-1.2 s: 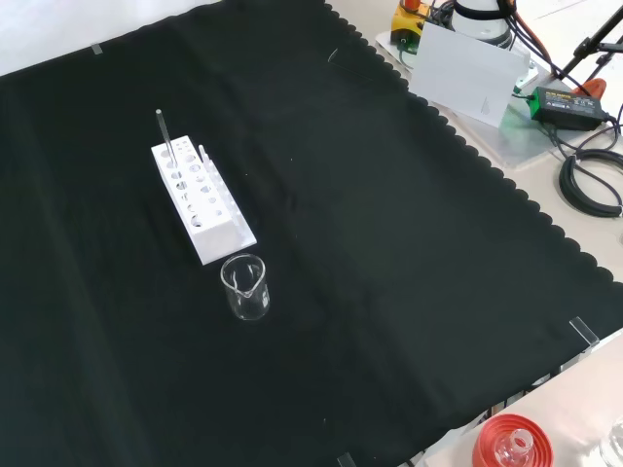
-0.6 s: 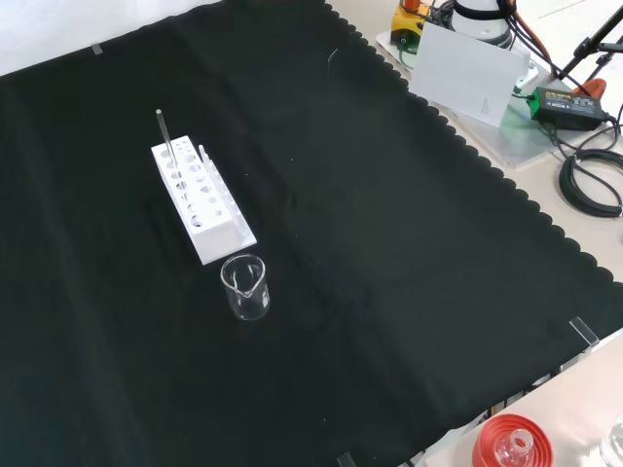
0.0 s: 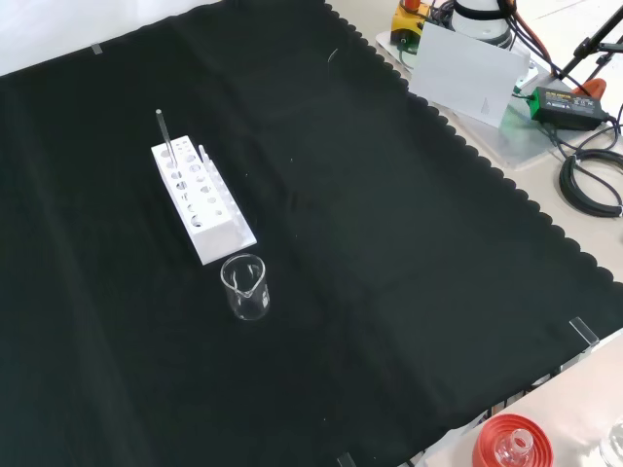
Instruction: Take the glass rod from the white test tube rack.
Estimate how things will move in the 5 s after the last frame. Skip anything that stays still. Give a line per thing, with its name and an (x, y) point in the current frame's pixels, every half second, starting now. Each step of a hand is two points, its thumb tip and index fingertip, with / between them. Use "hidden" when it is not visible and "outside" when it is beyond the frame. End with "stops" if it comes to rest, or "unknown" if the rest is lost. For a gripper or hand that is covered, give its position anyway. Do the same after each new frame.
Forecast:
white robot hand: outside outside outside outside outside outside (196, 41)/(124, 36) (193, 61)/(122, 59) (189, 89)/(122, 92) (186, 105)/(123, 110) (190, 117)/(129, 124)

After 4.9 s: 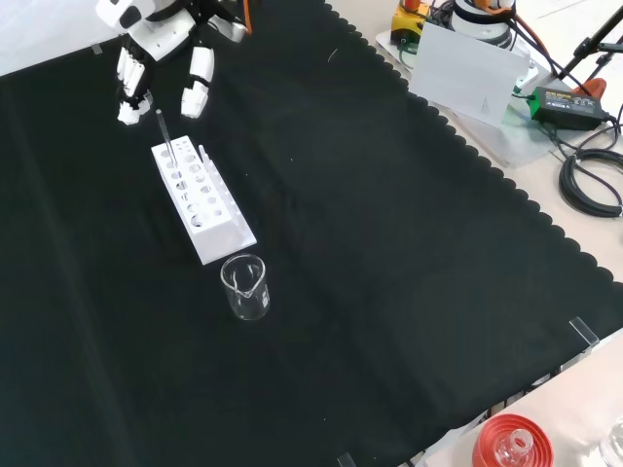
glass rod: (172, 158) (172, 158) (172, 158) (172, 158) (172, 158) (169, 158) (169, 158) (168, 155) (168, 143) (170, 127) (176, 113)
white robot hand: (190, 115)/(128, 122) (191, 127)/(133, 135) (185, 136)/(141, 143) (180, 138)/(143, 145) (176, 139)/(143, 146) (166, 135)/(153, 139) (165, 134)/(151, 140) (165, 130)/(149, 136) (168, 117)/(151, 122) (174, 98)/(156, 103) (182, 84)/(164, 89)

